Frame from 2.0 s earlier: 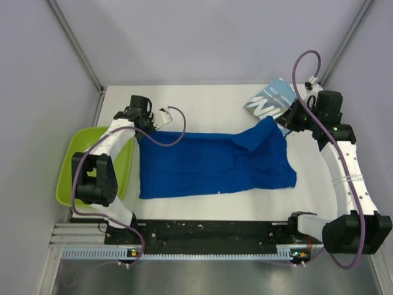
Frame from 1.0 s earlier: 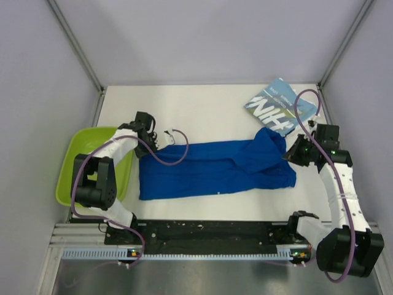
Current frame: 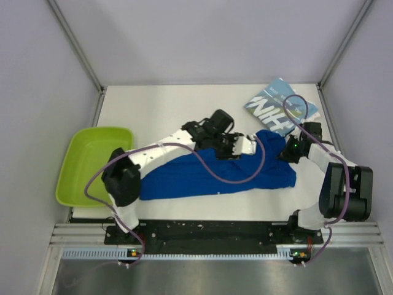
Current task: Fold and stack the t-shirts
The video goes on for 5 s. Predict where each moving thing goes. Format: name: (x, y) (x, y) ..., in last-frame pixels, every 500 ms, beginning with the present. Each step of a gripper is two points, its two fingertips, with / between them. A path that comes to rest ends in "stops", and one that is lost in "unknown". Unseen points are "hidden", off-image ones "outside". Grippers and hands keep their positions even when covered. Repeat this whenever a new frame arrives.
robot's left gripper: (234, 149)/(232, 158) (248, 169)/(247, 174) (252, 175)/(251, 179) (250, 176)/(250, 176) (247, 175)/(247, 175) (241, 180)/(241, 180) (241, 176)/(237, 184) (204, 145)/(205, 154) (170, 154)/(174, 161) (168, 156)/(172, 163) (151, 148)/(156, 154)
robot's right gripper: (277, 158)/(277, 158) (276, 157)/(276, 158) (275, 157)/(276, 157) (276, 155)/(276, 155) (276, 162)/(276, 162) (274, 177)/(274, 177) (281, 161)/(290, 170) (274, 141)/(281, 146) (276, 138)/(277, 138) (278, 133)/(284, 136) (265, 146)/(265, 146)

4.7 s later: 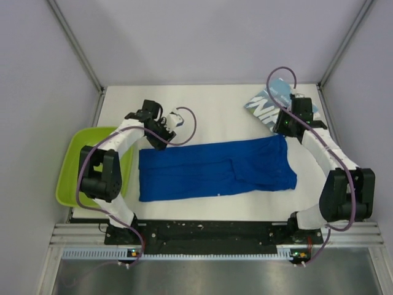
dark blue t-shirt: (218, 168) (214, 173) (204, 171) (197, 167) (194, 165) (198, 159) (204, 160) stops
robot's left gripper: (160, 143)/(165, 149) (149, 158)/(153, 163) (140, 191)/(143, 198) (145, 186)/(148, 194) (140, 182)/(143, 188) (159, 191)/(159, 199) (174, 186)/(173, 197) (165, 207)/(162, 219) (170, 205)/(166, 216) (169, 206)/(165, 217) (166, 212)/(162, 220)
robot's right gripper: (274, 129)/(280, 131) (263, 154)/(263, 154) (243, 142)/(243, 142) (221, 119)/(224, 119) (248, 139)/(249, 139) (237, 116)/(237, 116) (235, 107)/(243, 104) (224, 198)/(221, 184) (223, 227)/(216, 218) (219, 223)/(219, 223) (221, 219)/(220, 219)

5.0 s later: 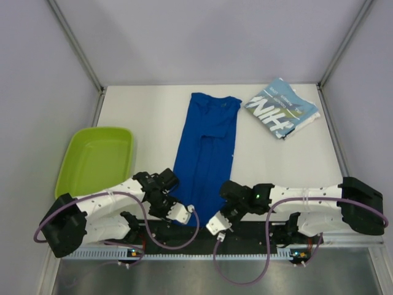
dark blue t-shirt: (204, 160) (207, 149) (208, 140) (209, 136) (209, 136) (209, 136) (209, 136) (210, 138) (213, 153) (216, 161) (220, 156)
robot's left gripper: (166, 212)/(163, 219) (172, 191)/(172, 191) (182, 145)/(182, 145) (185, 143)/(185, 143) (182, 129)/(186, 135) (175, 132)/(179, 140) (180, 169)/(180, 180) (181, 171)/(181, 171) (176, 176)/(176, 176) (185, 144)/(185, 144) (200, 127)/(200, 127)
robot's right gripper: (221, 219)/(220, 219) (219, 194)/(219, 194) (226, 150)/(226, 150) (232, 143)/(232, 142) (238, 136)/(240, 133) (227, 148)/(230, 136) (230, 181)/(228, 170) (230, 175)/(230, 174) (233, 179)/(233, 178) (244, 149)/(244, 149) (252, 140)/(252, 140)

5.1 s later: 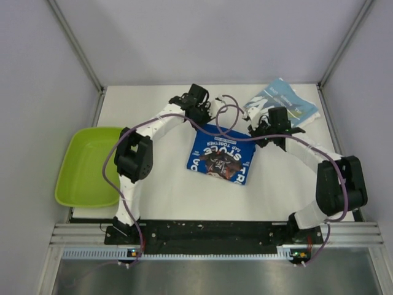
dark blue t-shirt: (222, 154) (223, 153) (222, 152) (221, 151) (227, 130) (235, 103) (261, 96) (276, 101) (277, 110) stops
robot's left gripper: (201, 126)/(201, 126) (195, 106)/(200, 114) (195, 143)/(201, 149) (194, 147)/(199, 153) (175, 122)/(183, 128) (171, 121)/(179, 128) stops
robot's right gripper: (252, 139)/(253, 139) (255, 131)/(266, 130) (242, 148)/(252, 153) (241, 145)/(241, 146) (240, 122)/(240, 122) (249, 93)/(249, 93) (278, 85)/(279, 86) (297, 95)/(297, 95) (301, 111)/(305, 117) (313, 102)/(321, 109) (313, 109)/(315, 110)

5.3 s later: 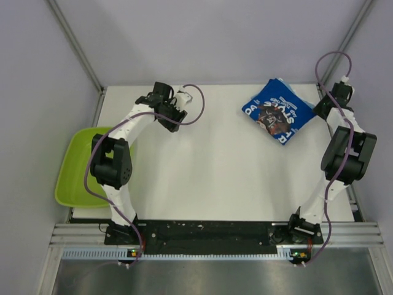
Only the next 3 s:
robot's left gripper: (170, 123)/(177, 130) (170, 122)/(177, 128) (168, 123)/(175, 130) (162, 126)/(169, 133) (154, 133)/(164, 142) (144, 152)/(160, 158) (136, 142)/(155, 145)
robot's right gripper: (315, 110)/(318, 112) (303, 84)/(306, 86) (273, 87)/(273, 87) (272, 71)/(274, 74) (273, 86)/(292, 87) (275, 146)/(296, 150) (278, 147)/(299, 151)

